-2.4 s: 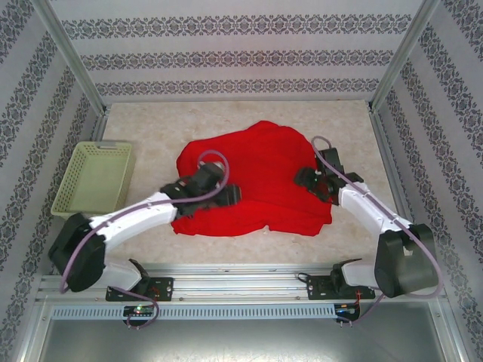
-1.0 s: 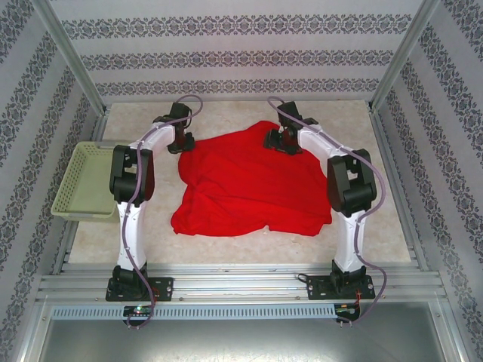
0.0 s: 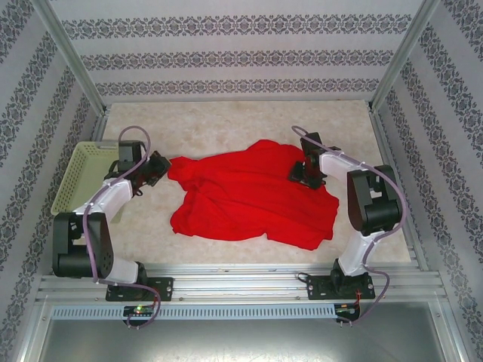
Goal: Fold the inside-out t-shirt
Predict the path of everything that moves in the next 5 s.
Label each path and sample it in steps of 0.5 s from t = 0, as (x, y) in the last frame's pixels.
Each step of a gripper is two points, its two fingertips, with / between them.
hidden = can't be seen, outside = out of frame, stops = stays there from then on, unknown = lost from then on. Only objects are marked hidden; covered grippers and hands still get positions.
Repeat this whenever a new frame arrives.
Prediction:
red t-shirt: (257, 196) (260, 208) (260, 208) (260, 208) (260, 208) (260, 208) (259, 209) (258, 208) (256, 201) (254, 196) (254, 202)
robot's left gripper: (169, 164)/(169, 164) (164, 180)/(165, 178) (173, 167)/(187, 163) (174, 180)/(186, 180) (177, 182)/(184, 182) (183, 184)/(183, 184) (174, 165)/(174, 165) (175, 167)/(175, 167) (150, 147)/(150, 147) (151, 163)/(151, 163) (156, 195)/(156, 195)
robot's right gripper: (293, 180)/(306, 185) (309, 197)/(321, 203) (293, 143)/(309, 148) (283, 146)/(298, 149) (283, 144)/(298, 148) (283, 144)/(298, 147) (276, 149)/(290, 153) (266, 157)/(275, 159) (300, 121)/(300, 121) (299, 166)/(299, 166) (298, 190)/(311, 193)

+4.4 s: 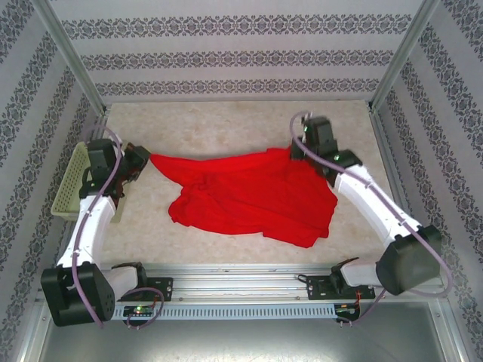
robot's left gripper: (148, 151)/(148, 151) (156, 195)/(156, 195) (156, 189)/(156, 189) (157, 190)/(157, 190) (157, 190)/(157, 190) (157, 187)/(157, 187) stops
robot's right gripper: (300, 142)/(300, 142) (299, 202)/(311, 205) (300, 178)/(311, 181) (288, 175)/(298, 177) (291, 180)/(295, 181) (291, 170)/(293, 170) (282, 168)/(290, 168) (279, 170)/(286, 169) (282, 167)/(284, 167) (282, 162)/(282, 162) (249, 161)/(250, 160)

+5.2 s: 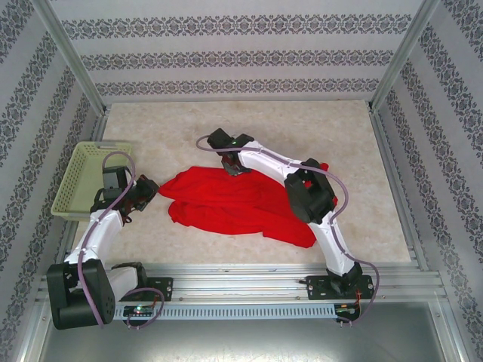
red t-shirt: (253, 203) (254, 202) (254, 202) (253, 200) (249, 187) (247, 169) (248, 182) (249, 168) (262, 153) (270, 159) (284, 169)
robot's left gripper: (157, 187)/(157, 187) (157, 187)/(157, 187) (157, 186)/(157, 186) (156, 185)/(156, 185) (134, 151)/(134, 151) (105, 115)/(105, 115) (114, 106)/(114, 106) (128, 122)/(128, 122) (164, 164)/(164, 164) (100, 130)/(100, 130) (124, 129)/(124, 129)
robot's right gripper: (240, 168)/(247, 164) (280, 162)/(290, 162) (273, 169)/(282, 169) (277, 158)/(277, 158) (328, 104)/(328, 104) (408, 87)/(408, 87) (413, 75)/(414, 75) (356, 94)/(357, 94) (327, 116)/(327, 116) (480, 110)/(480, 110) (398, 89)/(398, 89)

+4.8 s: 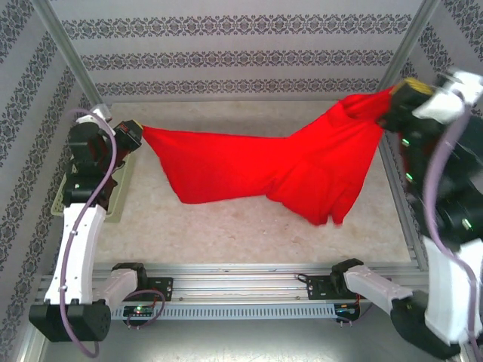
red t-shirt: (275, 162) (297, 180) (275, 201) (243, 194) (238, 180) (237, 180) (236, 184) (235, 197) stops
robot's left gripper: (136, 123)/(136, 123) (85, 150)/(85, 150) (98, 120)/(98, 120) (136, 121)/(136, 121) (146, 124)/(146, 124) (145, 113)/(145, 113) (152, 124)/(152, 124) (145, 154)/(145, 154) (140, 182)/(147, 174) (162, 159)/(172, 151) (163, 171)/(172, 163)
robot's right gripper: (410, 81)/(411, 81) outside outside (343, 71)/(343, 71) (309, 70)/(310, 70) (312, 62)/(312, 62) (303, 105)/(303, 105) (317, 146)/(317, 146) (310, 181)/(322, 187) (291, 149)/(303, 155) (298, 158)/(306, 165)

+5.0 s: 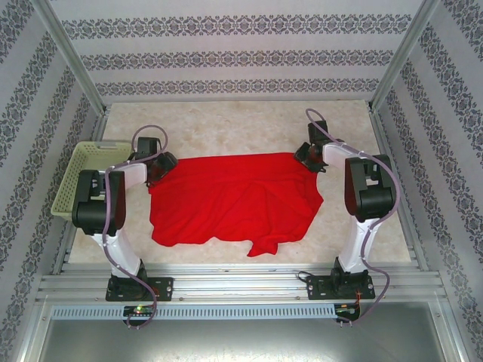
red t-shirt: (234, 198) (234, 188) (236, 177) (236, 177) (237, 177) (244, 178) stops
robot's left gripper: (163, 171)/(172, 163) (165, 157)/(173, 149) (160, 147)/(172, 137) (145, 204)/(159, 194) (153, 212)/(161, 206) (162, 203)/(162, 203) (160, 192)/(166, 189) (147, 203)/(162, 195) (159, 213)/(167, 208) (166, 198)/(171, 195) (169, 192)/(169, 192)
robot's right gripper: (298, 158)/(306, 165) (302, 142)/(309, 148) (307, 132)/(317, 140) (278, 185)/(292, 188) (259, 221)/(272, 221) (287, 213)/(287, 213) (286, 194)/(292, 195) (284, 196)/(299, 196) (282, 209)/(297, 208) (277, 221)/(291, 221) (278, 213)/(282, 213)

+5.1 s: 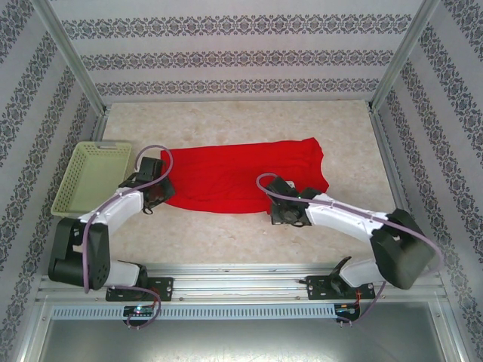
red t-shirt: (245, 178) (243, 186) (241, 190) (241, 191) (241, 191) (241, 191) (241, 192) (242, 191) (242, 189) (241, 182) (240, 176)
robot's left gripper: (167, 192)/(167, 192) (161, 208)/(161, 208) (158, 220)/(158, 220) (155, 219)/(155, 219) (153, 216)/(153, 216) (153, 215)/(153, 215) (153, 215)/(153, 215) (153, 215)/(153, 215) (151, 206)/(151, 206) (151, 196)/(151, 196) (153, 173)/(153, 173)
robot's right gripper: (281, 214)/(282, 214) (296, 243)/(305, 245) (279, 226)/(298, 227) (295, 230)/(313, 230) (304, 222)/(322, 224) (302, 244)/(311, 244) (305, 248)/(312, 248) (307, 247)/(308, 247) (310, 229)/(310, 229) (309, 184)/(309, 184) (300, 136)/(301, 136)

